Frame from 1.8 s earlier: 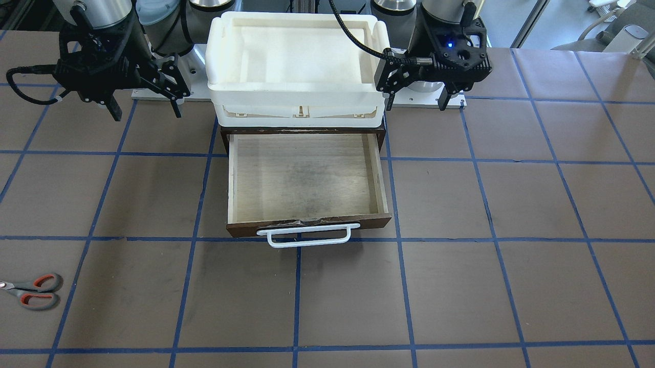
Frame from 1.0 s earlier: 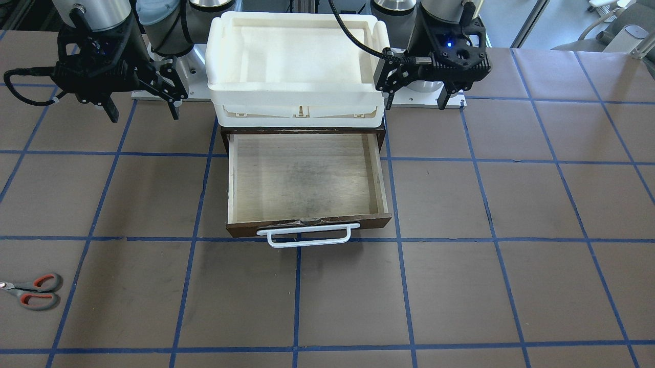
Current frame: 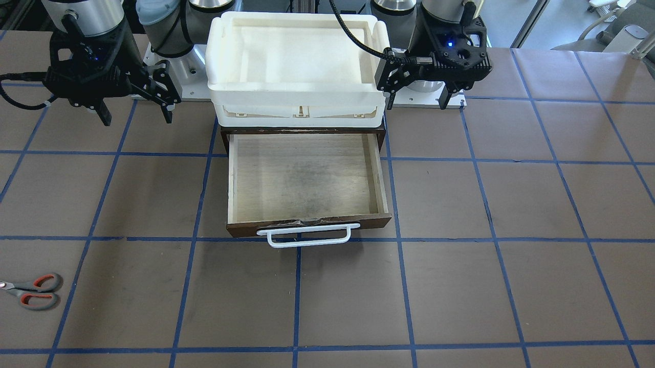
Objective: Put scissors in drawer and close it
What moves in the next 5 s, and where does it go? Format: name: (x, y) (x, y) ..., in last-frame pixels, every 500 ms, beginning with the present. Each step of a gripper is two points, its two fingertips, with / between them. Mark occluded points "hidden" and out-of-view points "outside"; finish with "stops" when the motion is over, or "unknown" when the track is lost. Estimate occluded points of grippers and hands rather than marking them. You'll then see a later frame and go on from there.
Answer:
orange and grey scissors: (14, 289) (14, 289) (14, 289) (14, 289) (14, 289) (14, 289) (14, 289) (14, 289) (14, 289) (20, 282) (27, 273)
left gripper: (107, 125)/(169, 123) (87, 166)/(144, 149) (67, 208)/(119, 175) (42, 243)/(90, 204) (13, 272)/(58, 234) (1, 288)/(38, 252) (0, 295)/(26, 263) (4, 297)/(22, 272) (9, 298)/(21, 281) (15, 291)/(24, 276) (21, 282)/(29, 268)

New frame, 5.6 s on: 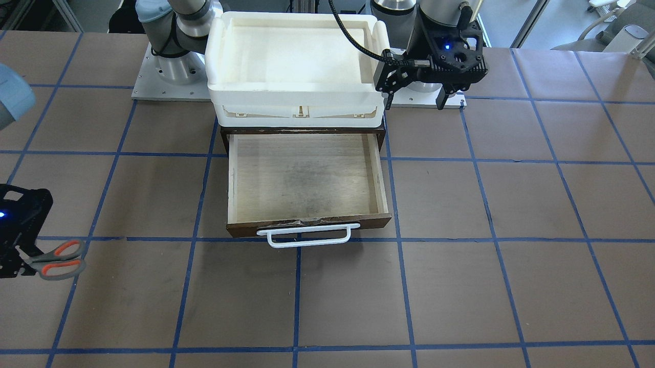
orange and grey scissors: (36, 262) (120, 235) (205, 208) (260, 192) (291, 185) (302, 190) (303, 197) stops
left gripper: (28, 271)/(35, 259) (112, 245)/(117, 234) (196, 218)/(199, 209) (254, 203)/(255, 194) (289, 196)/(290, 187) (303, 198)/(304, 189) (291, 201)/(298, 192) (242, 196)/(269, 184) (193, 191)/(239, 176) (153, 182)/(214, 167) (141, 164)/(202, 154)
right gripper: (388, 109)/(440, 109) (388, 109)/(440, 109) (388, 109)/(440, 109) (388, 109)/(440, 109) (388, 109)/(440, 109) (388, 109)/(440, 109) (385, 115)/(437, 115) (375, 133)/(427, 134) (365, 152)/(416, 154) (349, 175)/(401, 177) (318, 210)/(375, 210)

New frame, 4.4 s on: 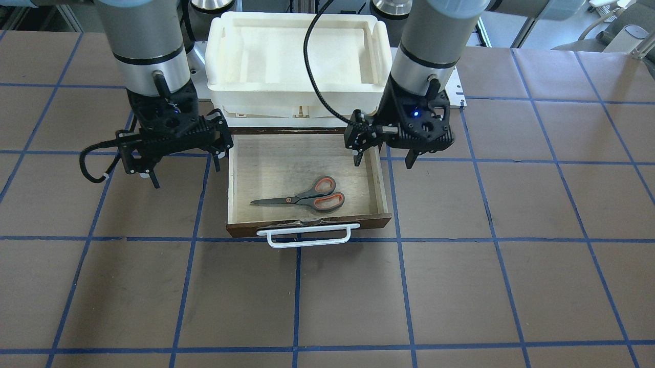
orange and grey scissors: (303, 197) (303, 197) (303, 197) (303, 197) (303, 197) (303, 196) (303, 195) (303, 190) (302, 182) (302, 171) (302, 164)
wooden drawer with white handle: (307, 186) (307, 186) (307, 186) (307, 186) (307, 186) (307, 185) (307, 184) (307, 179) (306, 171) (306, 161) (306, 152)
left gripper: (157, 187)/(218, 171) (144, 169)/(205, 157) (132, 150)/(192, 144) (121, 135)/(182, 132) (116, 128)/(177, 125) (115, 126)/(177, 123) (115, 123)/(176, 120) (115, 120)/(176, 118) (116, 117)/(177, 117) stops
right gripper: (357, 166)/(408, 168) (327, 200)/(382, 201) (296, 235)/(357, 234) (274, 261)/(337, 260) (274, 264)/(337, 262) (274, 263)/(337, 260) (274, 261)/(337, 259) (274, 253)/(336, 251) (272, 239)/(334, 237) (274, 225)/(336, 222) (276, 209)/(337, 206)

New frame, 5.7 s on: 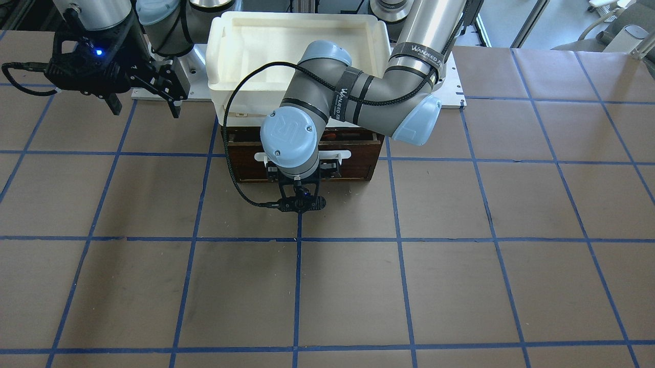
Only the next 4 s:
right gripper: (273, 182)/(333, 179) (272, 178)/(332, 174) (271, 175)/(331, 170) (274, 185)/(337, 181) (301, 156)/(360, 152) (327, 127)/(383, 122) (351, 107)/(406, 103) (370, 111)/(426, 110) (389, 116)/(446, 117)

